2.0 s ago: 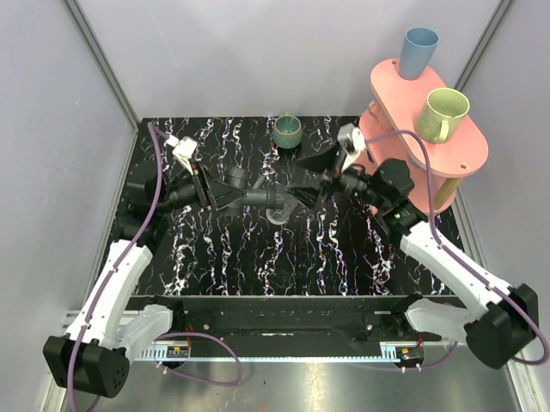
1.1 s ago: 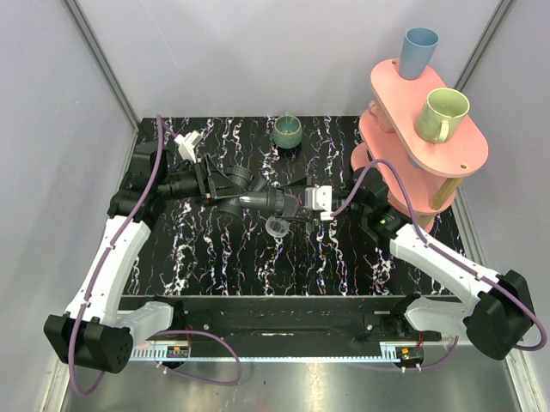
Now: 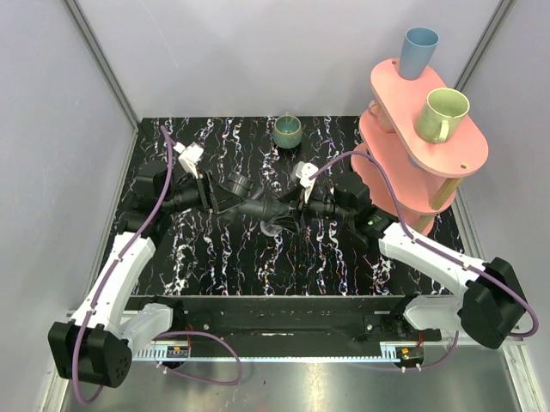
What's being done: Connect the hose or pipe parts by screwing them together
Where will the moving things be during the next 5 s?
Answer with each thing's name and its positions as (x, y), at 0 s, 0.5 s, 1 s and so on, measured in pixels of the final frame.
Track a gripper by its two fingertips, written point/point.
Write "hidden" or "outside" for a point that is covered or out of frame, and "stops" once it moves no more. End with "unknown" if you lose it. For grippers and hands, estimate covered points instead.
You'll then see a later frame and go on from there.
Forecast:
grey branched pipe fitting: (246, 200) (244, 215) (246, 213) (245, 214) (246, 212) (245, 214) (242, 214) (244, 214) (246, 215) (245, 215) (244, 208)
clear plastic elbow pipe: (276, 221) (272, 238) (276, 235) (276, 238) (277, 230) (275, 239) (272, 236) (273, 236) (275, 236) (277, 239) (279, 227)
left gripper: (242, 200)/(235, 203) (244, 211)/(236, 215) (246, 208)/(238, 213) (245, 209)/(237, 214) (244, 208)/(236, 212) (244, 209)/(236, 214) (241, 209)/(233, 214) (242, 208)/(234, 214) (244, 208)/(236, 214) (244, 207)/(236, 213) (243, 205)/(236, 208)
right gripper: (277, 199)/(267, 222) (284, 158)/(273, 183) (282, 202)/(280, 229) (273, 208)/(266, 234) (274, 206)/(263, 239) (276, 213)/(268, 239) (272, 211)/(265, 234) (274, 212)/(267, 235) (276, 213)/(269, 239) (274, 212)/(267, 238) (276, 208)/(268, 230)

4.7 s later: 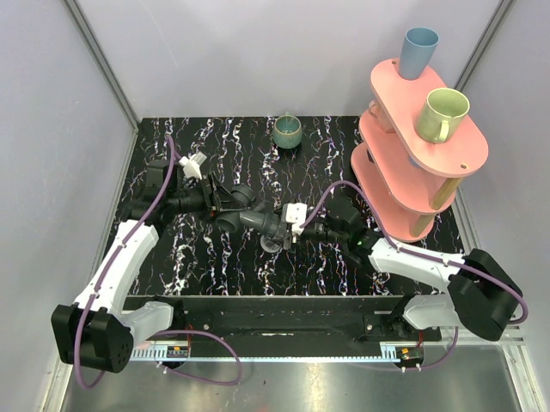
grey branched pipe fitting: (246, 213) (244, 205) (243, 199) (247, 202) (248, 205) (247, 214) (244, 218) (245, 221) (244, 218) (243, 213) (241, 211)
clear plastic elbow pipe: (276, 236) (281, 221) (285, 208) (284, 217) (282, 227) (281, 237) (270, 251) (271, 250) (271, 243) (273, 238) (272, 234)
left gripper: (245, 206)/(237, 211) (242, 205)/(236, 206) (240, 204)/(235, 203) (244, 203)/(238, 204) (245, 203)/(238, 207) (246, 210)/(238, 215) (243, 213)/(235, 217) (242, 218)/(235, 220) (241, 213)/(234, 216) (240, 206)/(233, 211) (239, 203)/(232, 209)
right gripper: (274, 212)/(266, 238) (277, 206)/(269, 224) (282, 197)/(274, 208) (285, 193)/(282, 219) (279, 202)/(277, 243) (276, 209)/(274, 245) (272, 219)/(267, 244) (280, 206)/(274, 217) (290, 188)/(281, 199) (279, 200)/(271, 224) (269, 207)/(263, 236)

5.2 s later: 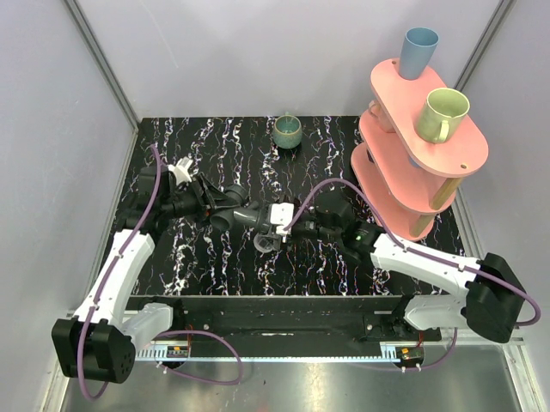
clear plastic elbow pipe: (271, 233) (272, 238) (273, 237) (275, 234) (284, 220) (282, 210) (281, 225) (280, 232) (280, 234) (280, 237) (284, 234)
right gripper: (266, 206)/(260, 233) (266, 211)/(258, 236) (270, 211)/(256, 239) (271, 210)/(257, 236) (270, 197)/(262, 218) (289, 184)/(279, 206) (279, 202)/(280, 237) (273, 208)/(274, 243) (272, 209)/(270, 245) (273, 211)/(268, 248) (277, 209)/(272, 240)

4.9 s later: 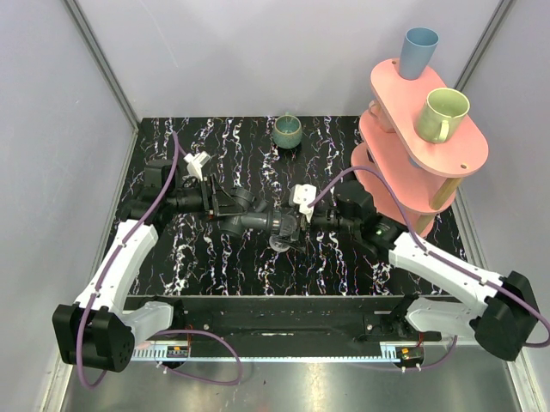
clear plastic elbow pipe: (284, 233) (284, 234) (281, 244) (281, 245) (281, 242) (278, 243) (275, 246) stops
right gripper: (277, 209)/(272, 239) (278, 209)/(274, 245) (275, 217)/(271, 256) (276, 221)/(270, 256) (277, 216)/(270, 250) (272, 216)/(266, 252) (268, 218)/(262, 261) (270, 217)/(264, 255) (268, 215)/(262, 250) (265, 215)/(259, 246) (266, 213)/(259, 239)

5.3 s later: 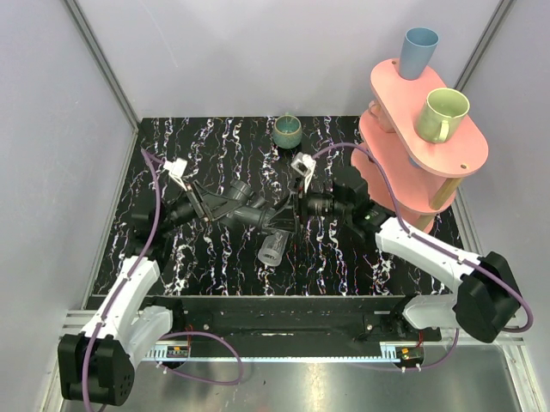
grey branched pipe fitting: (243, 208) (241, 207) (239, 207) (237, 207) (235, 207) (235, 210) (234, 209) (233, 204) (230, 204) stops
clear plastic elbow pipe: (275, 241) (278, 229) (274, 230) (272, 230) (269, 231) (267, 235) (267, 233) (268, 227) (267, 226) (264, 229) (263, 230)
left gripper: (242, 203)/(235, 205) (239, 203)/(234, 204) (237, 201)/(231, 204) (235, 199)/(229, 204) (234, 200)/(227, 205) (233, 203)/(226, 208) (231, 203)/(225, 206) (227, 198)/(222, 201) (226, 198)/(220, 202) stops
right gripper: (272, 209)/(263, 227) (270, 209)/(262, 220) (272, 207)/(265, 234) (273, 205)/(266, 246) (263, 203)/(256, 240) (259, 206)/(253, 236) (264, 204)/(257, 227) (276, 196)/(266, 215) (276, 194)/(268, 223) (267, 199)/(263, 237) (257, 203)/(253, 231)

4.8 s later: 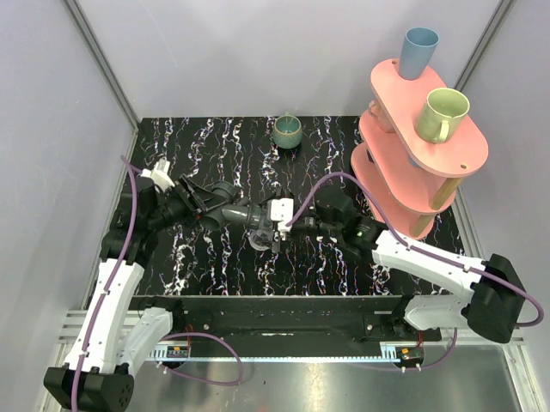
right gripper: (259, 203)/(254, 235) (259, 202)/(254, 228) (262, 202)/(255, 222) (271, 190)/(263, 209) (261, 199)/(255, 240) (257, 200)/(251, 237) (255, 204)/(249, 233) (260, 204)/(252, 227) (272, 192)/(262, 219) (260, 201)/(254, 240) (256, 203)/(251, 240)

